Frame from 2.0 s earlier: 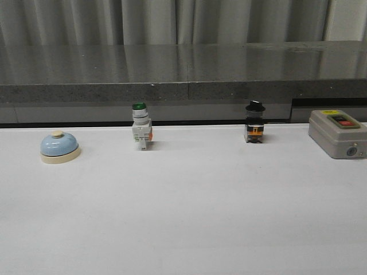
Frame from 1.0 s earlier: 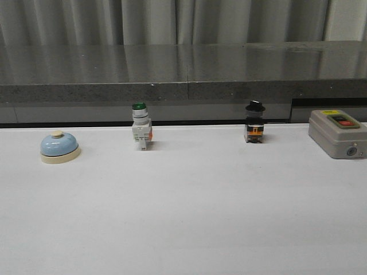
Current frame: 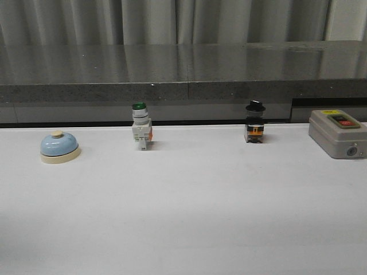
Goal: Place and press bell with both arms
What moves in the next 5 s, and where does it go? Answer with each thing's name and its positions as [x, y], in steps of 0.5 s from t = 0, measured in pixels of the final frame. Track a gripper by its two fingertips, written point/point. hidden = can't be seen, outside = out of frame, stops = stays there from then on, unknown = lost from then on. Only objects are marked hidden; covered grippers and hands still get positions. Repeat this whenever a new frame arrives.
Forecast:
blue bell with cream base: [60, 147] [60, 147] [60, 147] [60, 147] [60, 147] [64, 138] [84, 94] [146, 104] [197, 174] [208, 190] [208, 190]
robot's left gripper: outside outside [16, 83]/[58, 82] [38, 139]/[76, 139] [46, 154]/[84, 154] [53, 156]/[80, 158] [59, 105]/[86, 106] [152, 106]/[180, 110] [199, 183]/[228, 197] [196, 191]/[231, 209] [195, 165]/[240, 184]

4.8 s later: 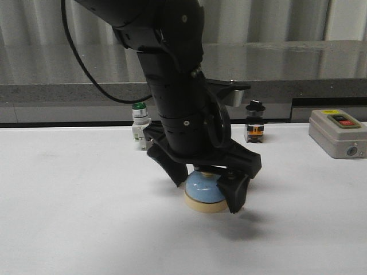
robot's left gripper: [193, 188]/[236, 210] [185, 96]/[232, 103] [16, 31]/[65, 27] outside stops

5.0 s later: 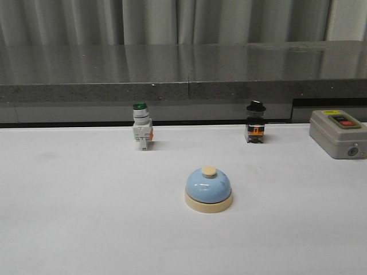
robot's right gripper: outside outside outside [262, 130]/[262, 130] [208, 159]/[208, 159] [208, 169]/[208, 169] [255, 63]/[255, 63] outside outside stops

